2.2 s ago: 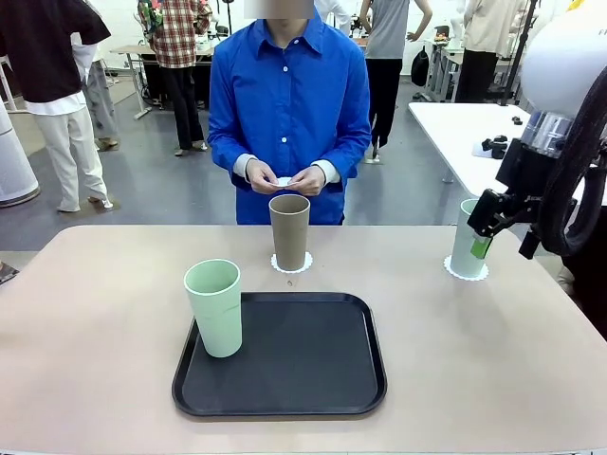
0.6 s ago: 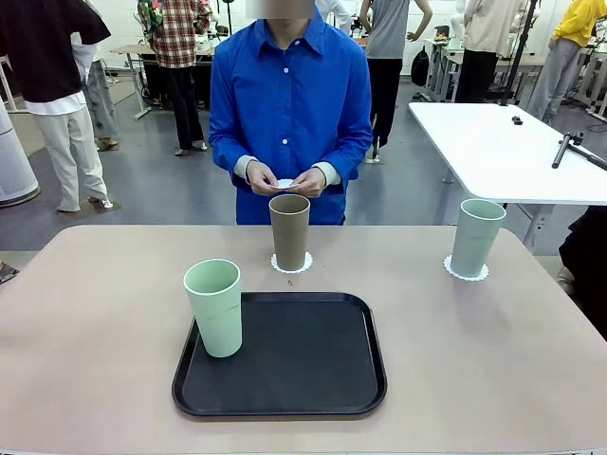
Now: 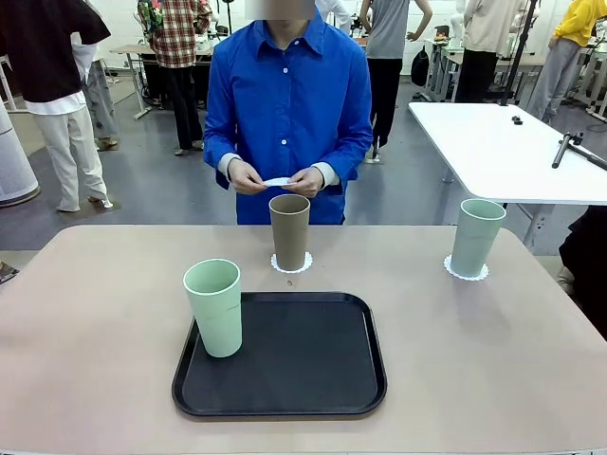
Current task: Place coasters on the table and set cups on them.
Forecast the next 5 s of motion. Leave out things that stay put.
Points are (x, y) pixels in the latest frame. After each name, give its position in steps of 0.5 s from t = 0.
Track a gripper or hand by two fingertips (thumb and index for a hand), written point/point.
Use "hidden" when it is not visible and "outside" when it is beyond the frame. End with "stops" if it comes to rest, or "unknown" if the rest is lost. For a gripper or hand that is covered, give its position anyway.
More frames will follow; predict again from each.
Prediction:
white paper coaster: (279, 182) (180, 223) (146, 247) (127, 266) (113, 282) stops
hand on the left: (262, 182)/(266, 188) (165, 214)/(160, 219) (186, 212)/(182, 219) (238, 201)/(236, 210) (278, 193)/(279, 204) (276, 198)/(278, 209) (273, 204)/(276, 215) (260, 215)/(260, 227) (240, 231)/(236, 243) stops
hand on the right: (289, 180)/(284, 187) (283, 173)/(276, 188) (277, 175)/(272, 190) (271, 179)/(269, 192) (269, 184)/(268, 195) (280, 190)/(277, 201) (291, 197)/(286, 208) (314, 213)/(312, 224) (346, 236)/(349, 247) stops
robot's left gripper: outside outside outside outside outside outside outside outside (4, 208)/(15, 229) (57, 221)/(72, 216) (121, 256)/(130, 236)

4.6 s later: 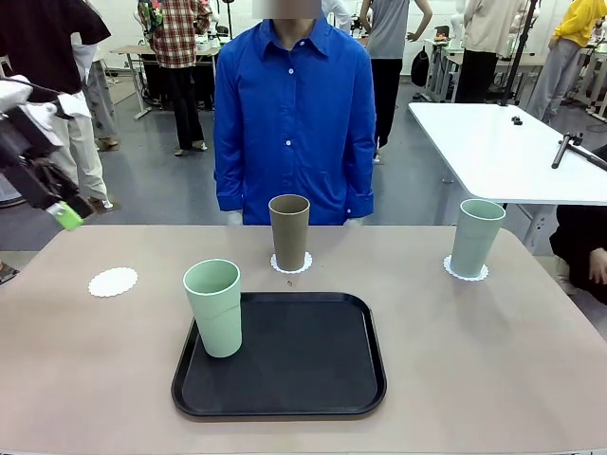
robot's left gripper: (74, 226)/(88, 217) (128, 264)/(137, 242) (140, 287)/(150, 260) (142, 277)/(152, 251) (125, 265)/(143, 242) (143, 289)/(159, 267) (153, 301)/(170, 274) (152, 300)/(168, 273) (159, 320)/(178, 290) (170, 319)/(185, 289) (183, 330)/(199, 300)

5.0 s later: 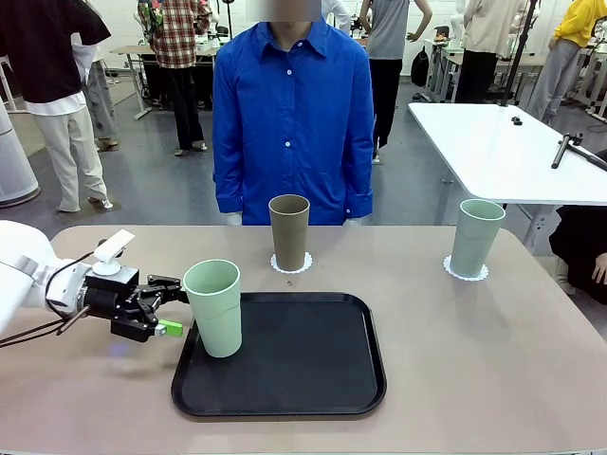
light green cup: (215, 306) (216, 307) (217, 308) (219, 308) (222, 308) (222, 301) (217, 283) (191, 186) (152, 186) (113, 186) (82, 170)
robot's left gripper: (183, 330)/(199, 300) (190, 332)/(206, 300) (204, 336)/(221, 305) (215, 344)/(233, 311) (233, 339)/(242, 322) (236, 331)/(245, 314) (222, 316)/(237, 289) (200, 222)/(214, 199) (196, 221)/(211, 198) (127, 215)/(136, 195) (95, 195)/(100, 177)

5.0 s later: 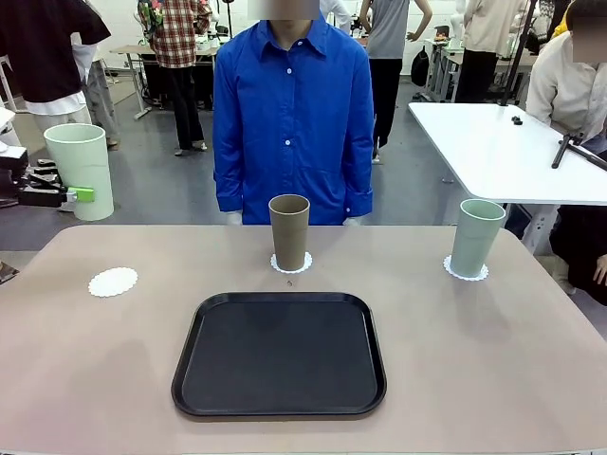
light green cup: (82, 170) (83, 171) (80, 185) (76, 199) (79, 215) (88, 231) (97, 247) (101, 249) stops
robot's left gripper: (95, 195)/(100, 177) (96, 195)/(101, 178) (95, 199)/(104, 184) (82, 218)/(97, 203) (86, 240)/(100, 221) (93, 259)/(106, 241) (105, 273)/(116, 254) (110, 270)/(120, 252) stops

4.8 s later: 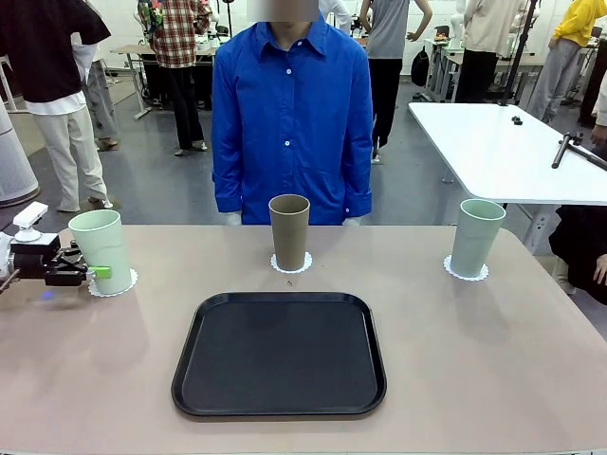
robot's left gripper: (111, 272)/(121, 254) (110, 272)/(120, 254) (110, 271)/(120, 253) (110, 272)/(120, 253) (106, 277)/(119, 255) (105, 277)/(119, 256) (99, 276)/(115, 256) (90, 275)/(107, 256) (88, 276)/(105, 257) (68, 282)/(87, 263) (49, 250)/(54, 239)

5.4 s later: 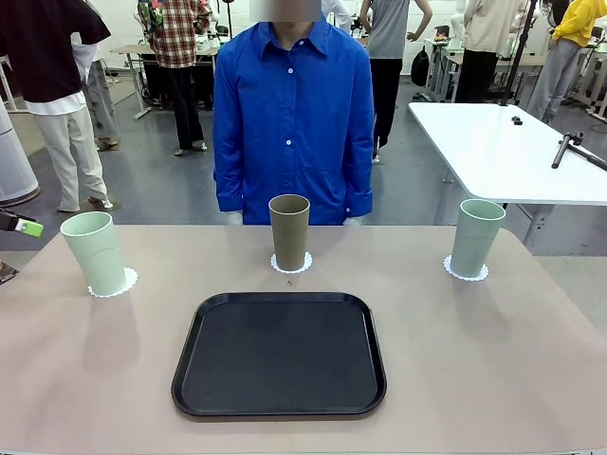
robot's left gripper: (41, 232)/(37, 225) (24, 224)/(12, 213) (34, 234)/(17, 221) (34, 235)/(17, 223) (36, 245)/(8, 238) (20, 286)/outside (25, 278)/outside (25, 274)/outside outside outside outside

